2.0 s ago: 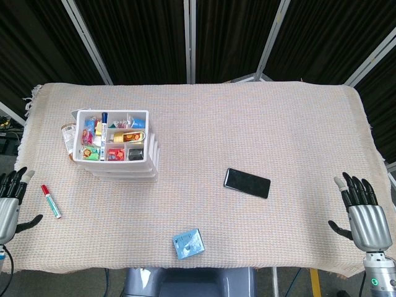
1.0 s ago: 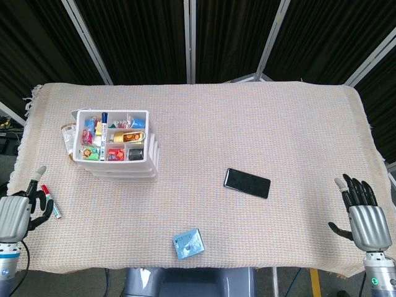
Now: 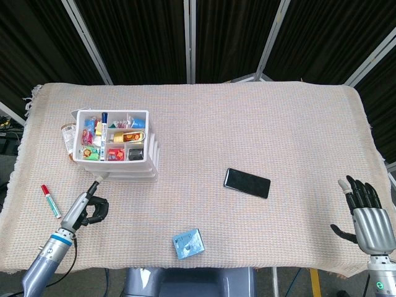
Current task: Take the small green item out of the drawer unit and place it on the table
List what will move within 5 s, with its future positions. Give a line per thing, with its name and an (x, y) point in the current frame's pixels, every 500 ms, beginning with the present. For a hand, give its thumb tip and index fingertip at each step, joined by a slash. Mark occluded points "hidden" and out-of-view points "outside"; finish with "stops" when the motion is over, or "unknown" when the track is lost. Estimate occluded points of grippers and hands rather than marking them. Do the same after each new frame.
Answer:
left robot hand: (105, 209)/(108, 174) (115, 203)/(116, 170) (121, 200)/(123, 169) (126, 200)/(129, 169) (128, 207)/(135, 178) (126, 213)/(135, 183) (111, 205)/(117, 175) (94, 195)/(96, 169) (87, 191)/(91, 170) stops

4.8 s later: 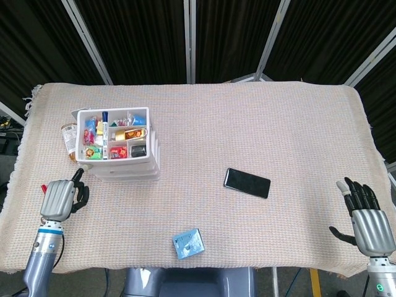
clear plastic drawer: (118, 145) (118, 148) (117, 162) (117, 173) stops
left robot hand: (87, 187)/(91, 166) (88, 190)/(93, 170) (88, 192)/(93, 182) (88, 194)/(93, 194) (90, 201)/(95, 201) (89, 205)/(93, 193) (90, 191)/(95, 170) (96, 181)/(104, 161) (108, 179)/(119, 168) (117, 179)/(128, 174) (120, 179)/(130, 174)

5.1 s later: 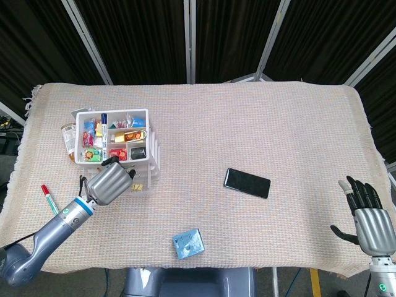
small green item: hidden hidden hidden hidden (122, 172) (94, 170) (66, 191) (73, 209) (83, 219) (88, 215) (88, 213)
left robot hand: (120, 179)/(130, 174) (122, 179)/(131, 173) (122, 179)/(128, 172) (121, 178)/(128, 171) (120, 177)/(129, 171) (92, 175)/(100, 168) (64, 197)/(74, 191) (71, 214)/(81, 209) (75, 221)/(87, 207) (67, 224)/(77, 198) (60, 229)/(54, 191)

